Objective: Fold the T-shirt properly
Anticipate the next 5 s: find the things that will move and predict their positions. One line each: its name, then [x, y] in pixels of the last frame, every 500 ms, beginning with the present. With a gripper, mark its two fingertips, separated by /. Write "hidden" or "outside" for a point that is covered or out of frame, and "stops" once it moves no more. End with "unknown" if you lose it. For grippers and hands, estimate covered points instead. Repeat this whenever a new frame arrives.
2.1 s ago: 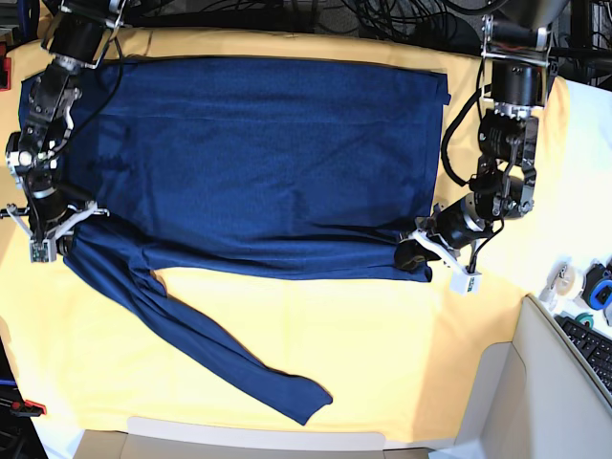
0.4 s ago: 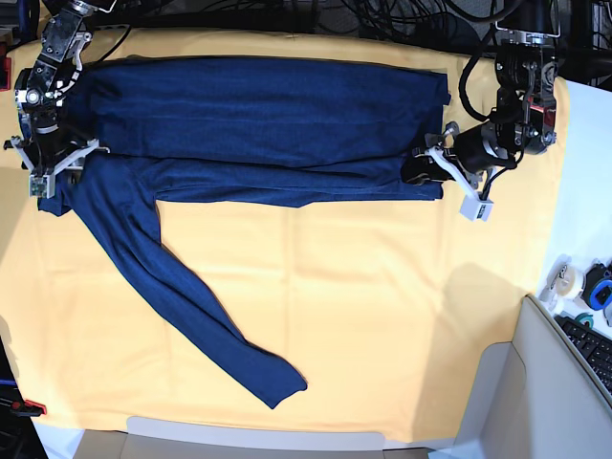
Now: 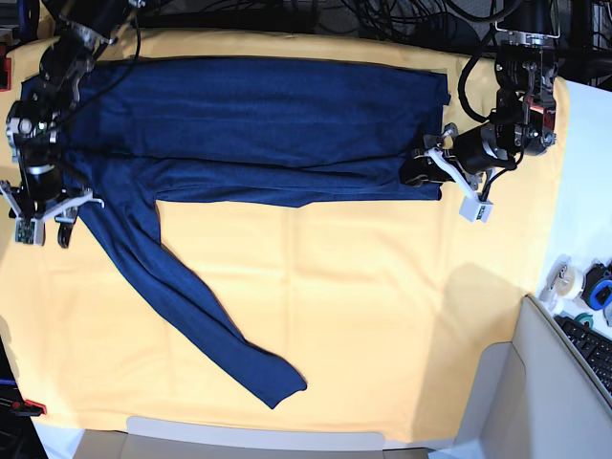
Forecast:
robot's left gripper: [417, 177]/[399, 174] [418, 188]/[400, 185] [418, 189]/[400, 186] [418, 189]/[400, 186] [413, 189]/[395, 186] [407, 189]/[389, 187] [406, 189]/[389, 187] [406, 189]/[388, 187] [398, 188]/[380, 187] stops
robot's right gripper: [70, 237]/[50, 234] [125, 270]/[108, 267] [142, 262]/[127, 258] [152, 258]/[151, 258] [127, 231]/[126, 231] [153, 163]/[153, 164] [200, 114]/[200, 114] [214, 102]/[213, 102] [213, 96]/[208, 99] [226, 93]/[197, 108] [226, 149]/[196, 164]

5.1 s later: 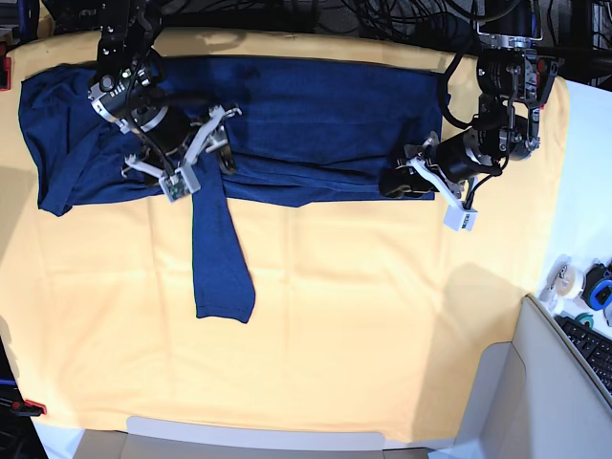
robot's left gripper: [396, 188]/[379, 186] [396, 188]/[378, 186] [396, 188]/[379, 186] [418, 209]/[400, 208] [471, 215]/[454, 217] [470, 204]/[452, 206] [469, 202]/[452, 203] [469, 202]/[452, 203] [469, 202]/[452, 203] [469, 200]/[451, 201] [468, 193]/[450, 194]
robot's right gripper: [229, 160]/[198, 174] [203, 243]/[178, 237] [231, 282]/[213, 267] [249, 254]/[248, 254] [308, 209]/[307, 209] [363, 177]/[363, 177] [385, 144]/[385, 144] [400, 125]/[400, 125] [418, 104]/[403, 127] [411, 135]/[409, 138] [364, 163]/[364, 163]

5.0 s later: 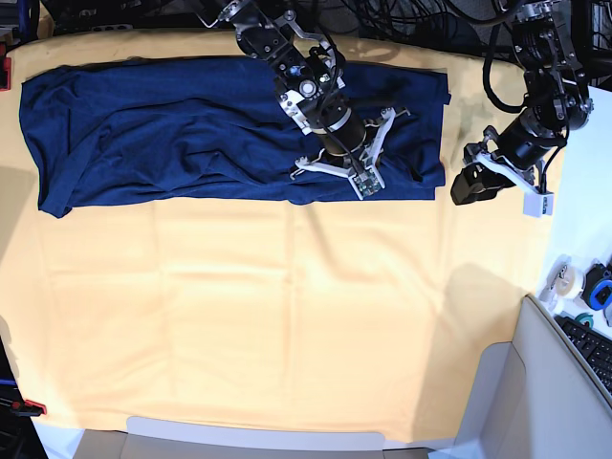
robot's left gripper: [468, 193]/[450, 194] [468, 193]/[450, 194] [468, 193]/[450, 194] [501, 199]/[484, 201] [533, 130]/[514, 129] [457, 118]/[438, 113] [451, 139]/[430, 134] [447, 138]/[429, 135] [431, 138]/[413, 136] [415, 136]/[398, 133] [392, 127]/[375, 122]
robot's right gripper: [364, 163]/[364, 163] [392, 134]/[392, 134] [434, 132]/[434, 132] [353, 207]/[353, 207] [209, 209]/[196, 211] [149, 188]/[136, 187] [141, 180]/[128, 179] [143, 179]/[130, 178] stops

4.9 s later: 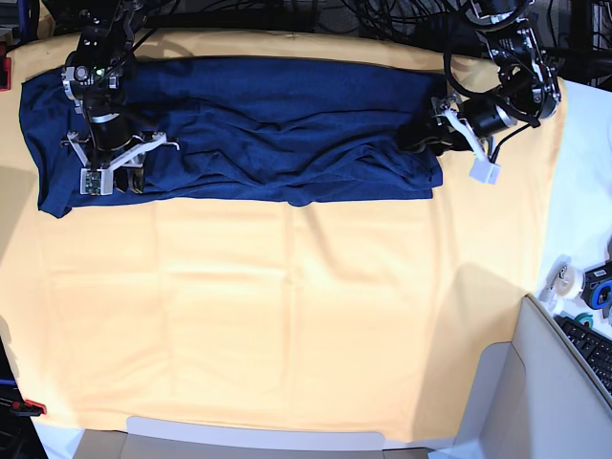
navy blue long-sleeved T-shirt: [229, 131] [225, 131] [205, 130] [188, 131] [174, 131] [165, 132] stops
robot's left gripper: [403, 129]/[386, 125] [383, 120]/[382, 119] [335, 121]/[333, 120] [288, 136]/[286, 135] [212, 130]/[211, 128] [197, 134]/[196, 132] [188, 135]/[187, 133] [181, 146]/[175, 136] [177, 157]/[167, 138] [304, 151]/[299, 148] [332, 136]/[320, 131]
robot's right gripper: [145, 178]/[133, 177] [145, 177]/[133, 176] [122, 173]/[111, 172] [67, 154]/[56, 150] [69, 144]/[59, 140] [71, 140]/[60, 136] [76, 137]/[66, 133] [77, 137]/[67, 133] [77, 137]/[67, 133] [80, 136]/[70, 132] [89, 139]/[78, 135]

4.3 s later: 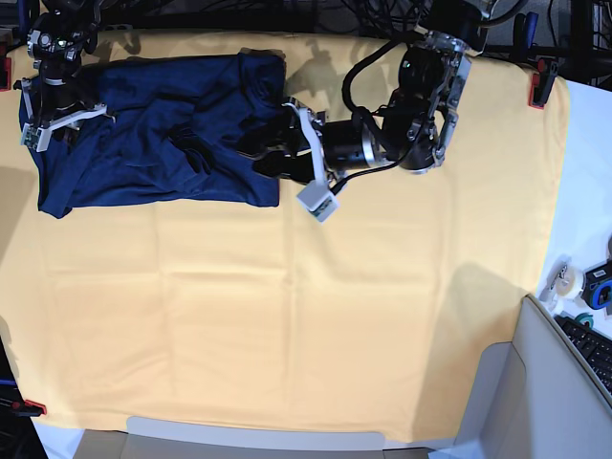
robot's left gripper: [263, 158]/[250, 141] [331, 137]/[321, 132] [330, 138]/[318, 134] [314, 143]/[303, 140] [270, 127]/[270, 126] [201, 75]/[201, 73] [167, 53]/[167, 51] [165, 78]/[163, 57] [203, 113]/[200, 106] [225, 117]/[222, 111] [225, 108]/[222, 102]
robot's right gripper: [80, 134]/[70, 130] [87, 141]/[77, 137] [95, 134]/[85, 131] [94, 133]/[84, 130] [94, 133]/[84, 129] [97, 133]/[87, 130] [105, 124]/[94, 121] [97, 135]/[87, 131] [179, 163]/[179, 163] [221, 143]/[221, 143] [190, 144]/[190, 144]

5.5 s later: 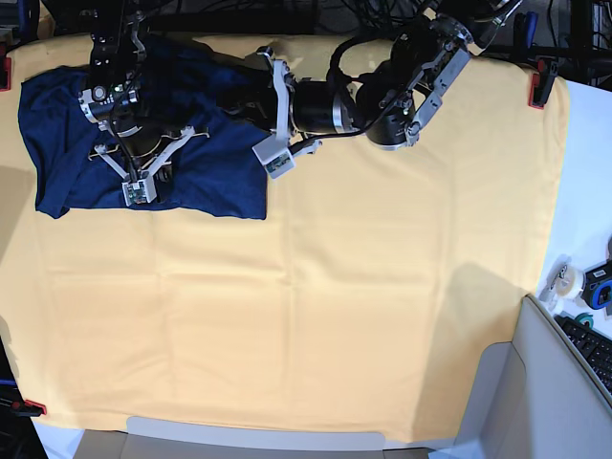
navy blue long-sleeved T-shirt: [150, 134] [150, 134] [150, 134] [150, 134] [150, 134] [149, 134] [149, 134] [151, 134] [152, 134] [155, 133] [169, 131]
robot's left gripper: [226, 97]/[223, 91] [226, 95]/[223, 89] [245, 90]/[241, 84] [246, 88]/[243, 82] [254, 85]/[251, 80] [255, 86]/[251, 81] [255, 86]/[251, 81] [257, 85]/[253, 80] [257, 85]/[253, 80] [257, 85]/[253, 80] [268, 99]/[264, 94]
robot's right gripper: [169, 165]/[169, 165] [138, 167]/[138, 167] [71, 185]/[71, 185] [16, 137]/[6, 132] [25, 145]/[18, 141] [25, 132]/[19, 127] [30, 139]/[18, 130] [51, 148]/[37, 140] [70, 153]/[57, 146] [75, 147]/[74, 147] [104, 144]/[102, 144]

